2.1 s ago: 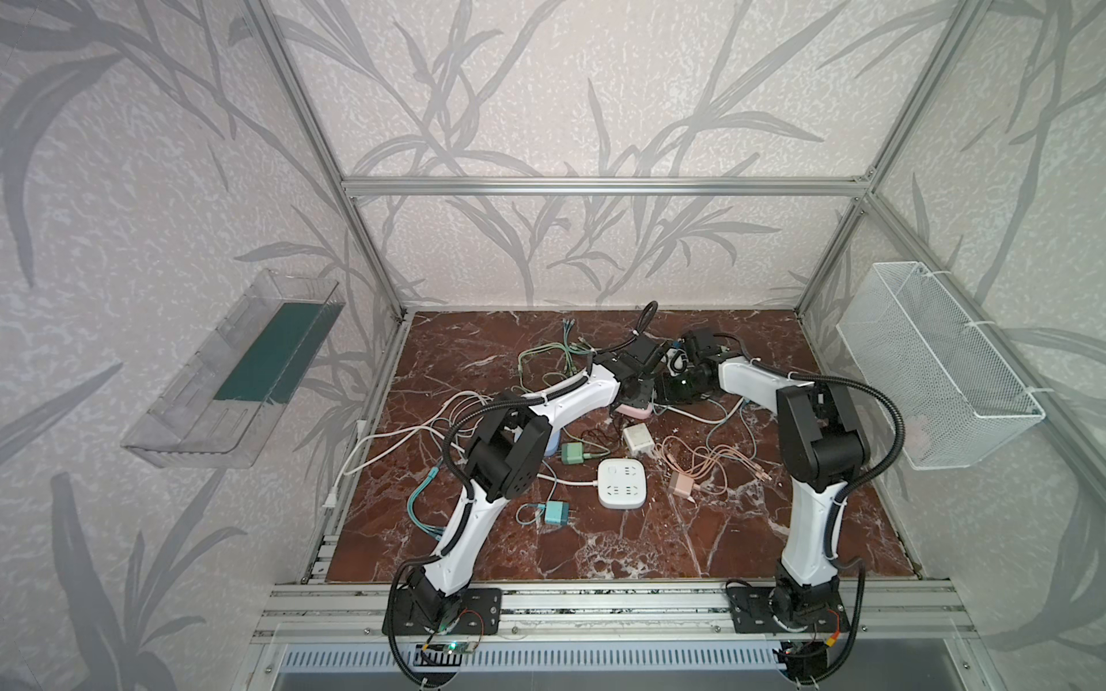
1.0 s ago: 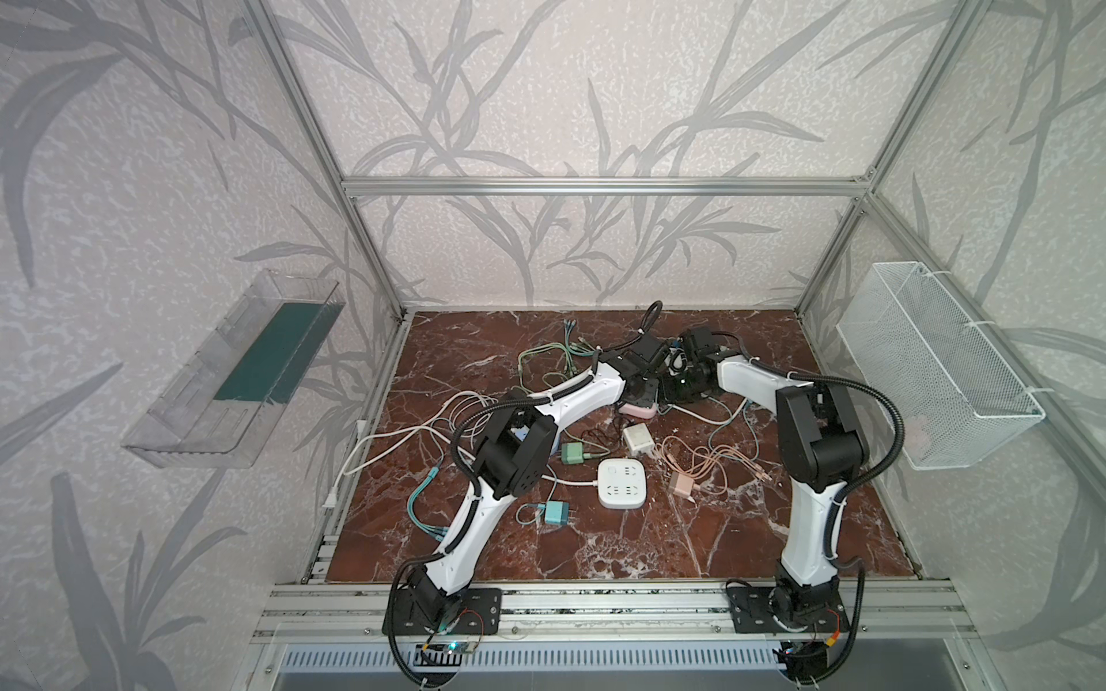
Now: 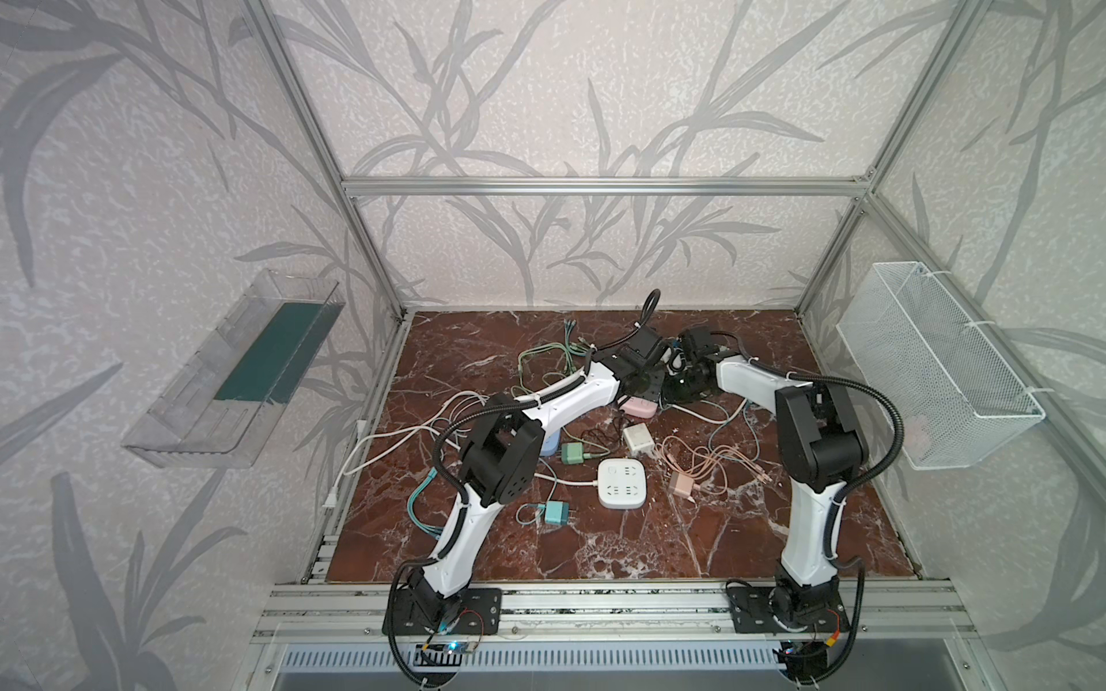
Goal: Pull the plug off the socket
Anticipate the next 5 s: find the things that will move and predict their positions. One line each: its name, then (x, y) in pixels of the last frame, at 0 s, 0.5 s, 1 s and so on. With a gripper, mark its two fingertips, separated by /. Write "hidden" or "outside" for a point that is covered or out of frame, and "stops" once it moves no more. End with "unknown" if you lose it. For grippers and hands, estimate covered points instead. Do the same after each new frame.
robot's left gripper: (643, 381)/(652, 383) (634, 387)/(644, 389) (615, 399)/(624, 399) (611, 408)/(619, 407) (608, 418)/(616, 417) (605, 418)/(618, 415) (594, 424)/(609, 421) (601, 392)/(617, 390) (612, 400)/(627, 398) stops
robot's right gripper: (647, 398)/(661, 398) (647, 398)/(662, 399) (647, 398)/(662, 399) (647, 398)/(662, 399) (647, 398)/(662, 399) (647, 398)/(663, 398) (650, 399)/(667, 398) (651, 394)/(669, 386) (651, 395)/(664, 381) (645, 388)/(656, 371) (645, 388)/(654, 371)

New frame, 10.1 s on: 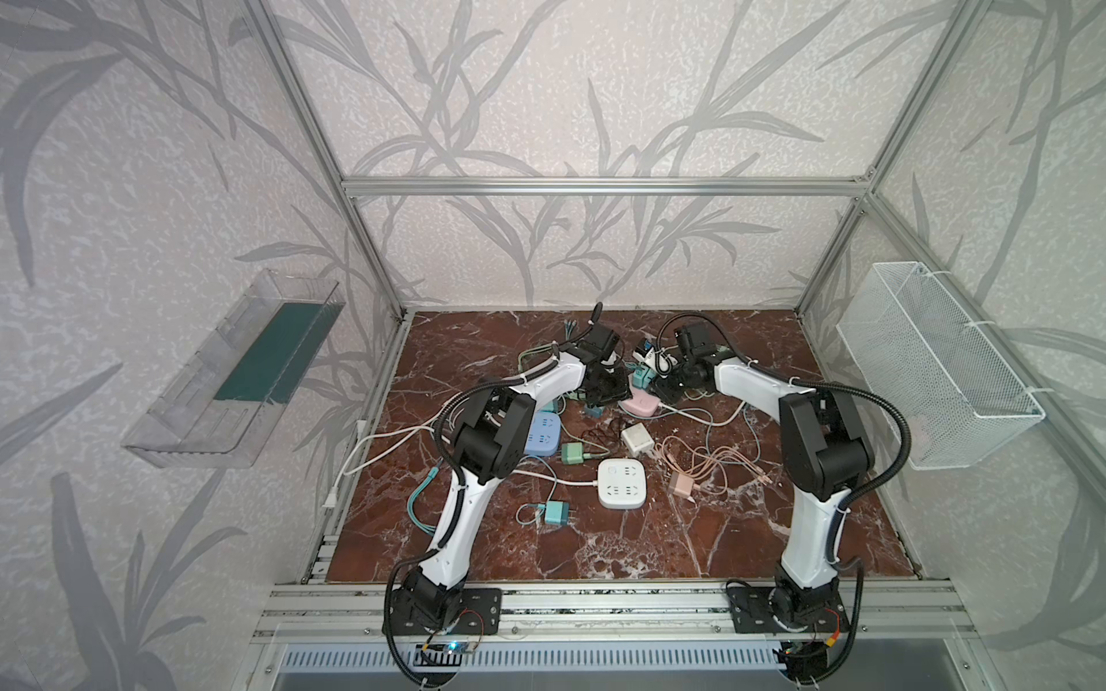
teal plug: (650, 378) (652, 377) (666, 374) (683, 384) hidden hidden hidden hidden hidden (684, 397) (684, 397)
robot's right gripper: (646, 389)/(654, 378) (648, 382)/(658, 372) (663, 378)/(674, 369) (678, 395)/(690, 389) (684, 402)/(696, 395) (687, 403)/(700, 397) (686, 405)/(699, 399) (683, 407)/(700, 399) (676, 397)/(694, 388) (648, 389)/(663, 375) (634, 386)/(646, 370)

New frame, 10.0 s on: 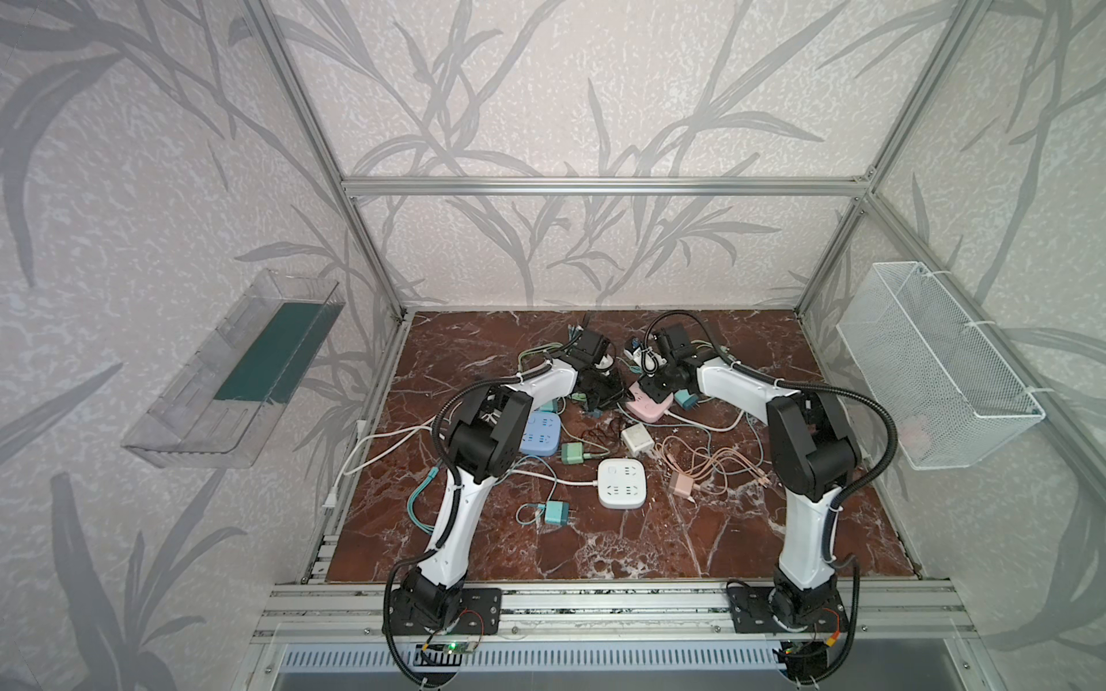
robot's left gripper: (626, 405)/(634, 400) (627, 404)/(634, 400) (627, 404)/(634, 400) (627, 404)/(634, 400) (627, 404)/(634, 400) (626, 404)/(634, 400) (625, 403)/(633, 399) (623, 402)/(632, 398) (614, 408)/(624, 404) (604, 391)/(622, 385) (584, 380)/(611, 374)
robot's right gripper: (639, 388)/(650, 377) (634, 386)/(645, 377) (655, 373)/(667, 365) (667, 375)/(679, 368) (671, 382)/(683, 375) (667, 385)/(678, 379) (665, 383)/(679, 376) (662, 382)/(681, 374) (661, 362)/(684, 353) (687, 385)/(717, 373) (712, 403)/(747, 396)

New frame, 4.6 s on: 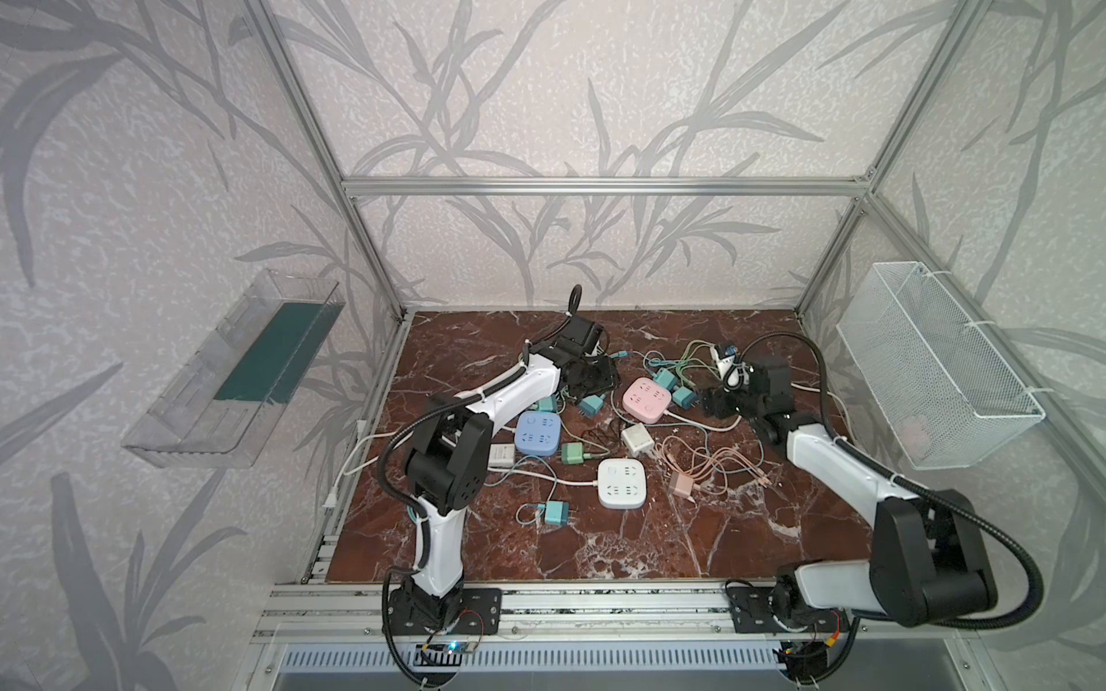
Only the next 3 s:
robot's left gripper: (601, 387)/(621, 381) (578, 378)/(607, 372) (508, 375)/(552, 369) (422, 419)/(466, 407) (416, 419)/(457, 405) (425, 413)/(466, 402) (423, 408)/(464, 395)
robot's right gripper: (695, 387)/(728, 375) (711, 398)/(747, 392) stops

